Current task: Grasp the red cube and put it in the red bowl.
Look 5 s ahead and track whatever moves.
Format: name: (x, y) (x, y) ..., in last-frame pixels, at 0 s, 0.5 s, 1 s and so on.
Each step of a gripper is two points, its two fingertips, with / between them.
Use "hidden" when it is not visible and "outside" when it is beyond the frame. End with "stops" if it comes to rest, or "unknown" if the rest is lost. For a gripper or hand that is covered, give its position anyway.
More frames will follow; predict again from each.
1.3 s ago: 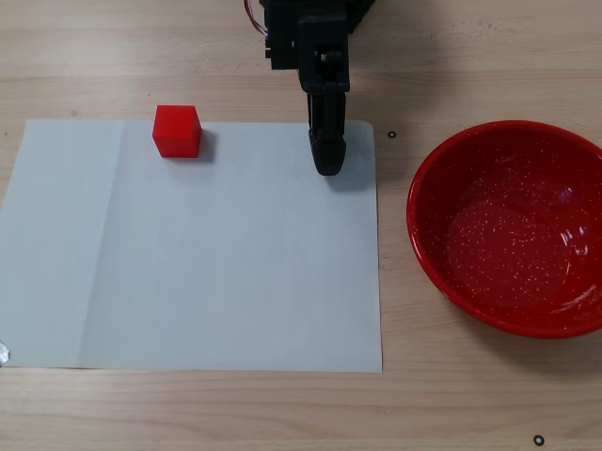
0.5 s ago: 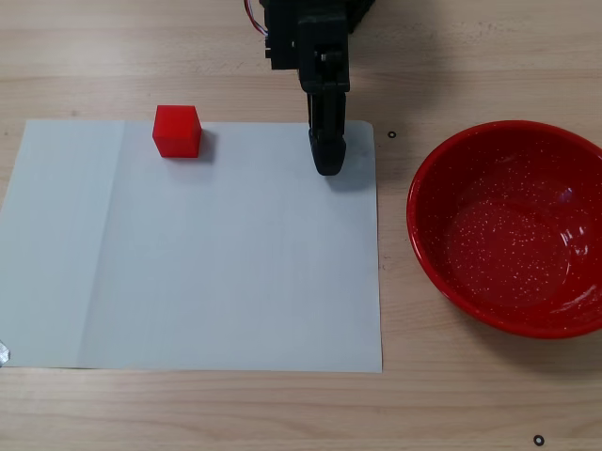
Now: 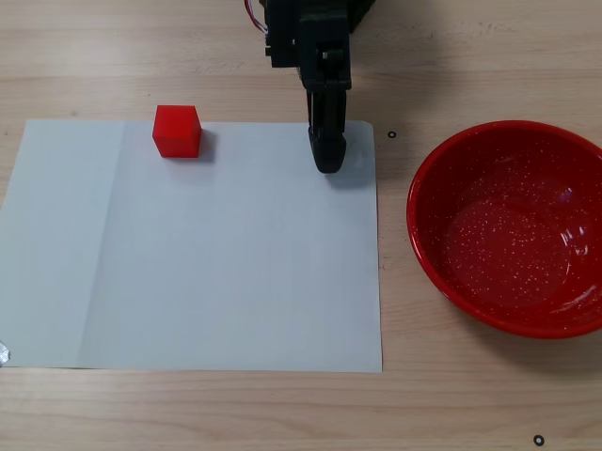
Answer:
black robot gripper: (328, 170)/(328, 166) (286, 148)/(287, 146) (243, 126)/(246, 125) (200, 104)/(204, 104) (178, 103)/(183, 103) (155, 101)/(162, 101) (147, 137)/(157, 110) (159, 166)/(163, 112) (166, 175)/(168, 116) (163, 167)/(168, 112) (159, 156)/(167, 107)

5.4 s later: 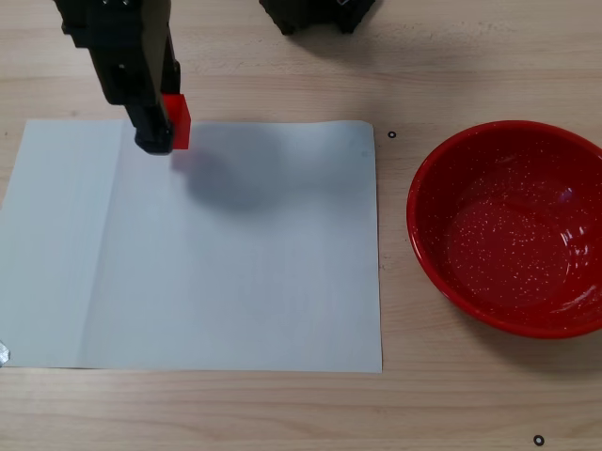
red cube: (167, 121) (226, 122) (285, 123) (344, 124) (447, 116) (508, 137) (517, 175) (505, 215) (498, 240) stops
black robot gripper: (156, 148)/(167, 103) (224, 148)/(222, 102) (291, 148)/(277, 101) (358, 148)/(332, 101) (470, 136)/(429, 95) (535, 157)/(485, 117) (552, 174)/(507, 141) (550, 179)/(518, 157) (533, 174)/(512, 163) (493, 154)/(483, 151) (393, 116)/(388, 112)

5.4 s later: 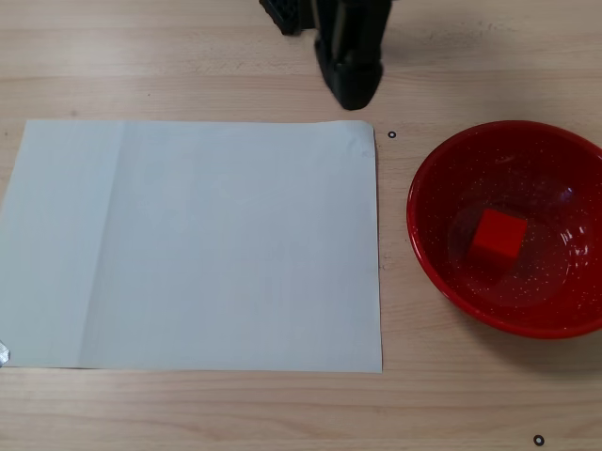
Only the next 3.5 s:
black robot gripper: (354, 106)/(350, 103) (324, 107)/(322, 104) (313, 144)/(312, 140) (310, 171)/(310, 166) (327, 180)/(327, 175) (330, 174)/(330, 169) stops

